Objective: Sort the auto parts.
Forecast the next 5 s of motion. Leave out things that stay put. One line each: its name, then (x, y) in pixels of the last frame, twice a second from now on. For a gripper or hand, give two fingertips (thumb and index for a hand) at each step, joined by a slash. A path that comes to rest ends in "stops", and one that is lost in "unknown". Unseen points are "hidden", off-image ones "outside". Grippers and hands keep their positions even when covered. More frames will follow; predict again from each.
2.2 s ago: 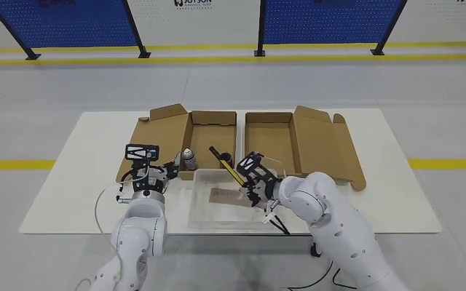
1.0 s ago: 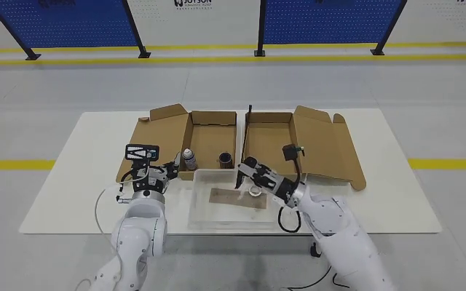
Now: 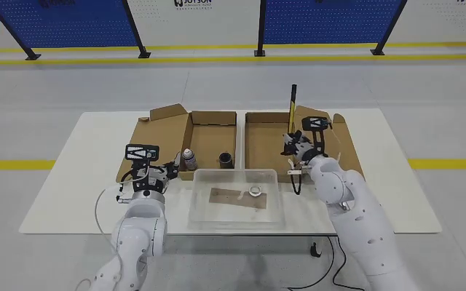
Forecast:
yellow and black hammer: (291, 121) (292, 130) (289, 136) (286, 142) (283, 148) (280, 153) stops
robot's right gripper: (286, 135)/(295, 135) (287, 142)/(296, 143) (283, 152)/(292, 153) (283, 154)/(292, 155) (281, 153)/(295, 155) (276, 139)/(291, 135) (246, 183)/(258, 171) (248, 198)/(259, 184) (248, 199)/(258, 184) (244, 199)/(254, 184) (242, 202)/(253, 188)

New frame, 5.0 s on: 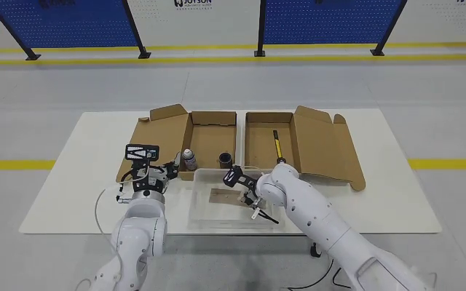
white tape roll: (252, 193) (248, 195) (247, 196) (247, 196) (245, 199) (242, 204) (240, 207) (240, 206) (236, 202) (231, 196) (227, 193)
robot's right gripper: (242, 202)/(253, 188) (233, 208)/(244, 192) (237, 198)/(248, 183) (244, 194)/(255, 180) (245, 199)/(256, 185) (239, 208)/(249, 193) (239, 206)/(248, 194) (243, 204)/(245, 201) (239, 198)/(240, 197) (234, 190)/(235, 189) (227, 192)/(227, 192)

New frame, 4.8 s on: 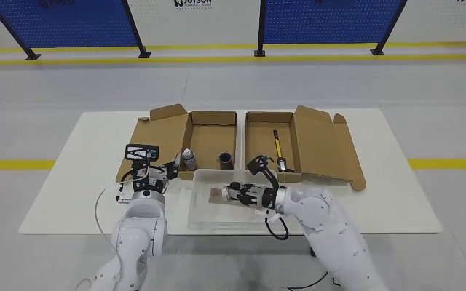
white tape roll: (226, 193) (228, 193) (240, 177) (278, 146) (280, 148) (269, 158) (268, 160) (269, 163) stops
robot's right gripper: (228, 191)/(229, 190) (227, 192)/(228, 191) (235, 178)/(236, 177) (285, 137)/(286, 137) (286, 145)/(287, 144) (274, 155)/(275, 155) (271, 159)/(272, 158) (268, 161)/(274, 159) (263, 152)/(276, 148) (271, 142)/(305, 138) (293, 151)/(329, 146)

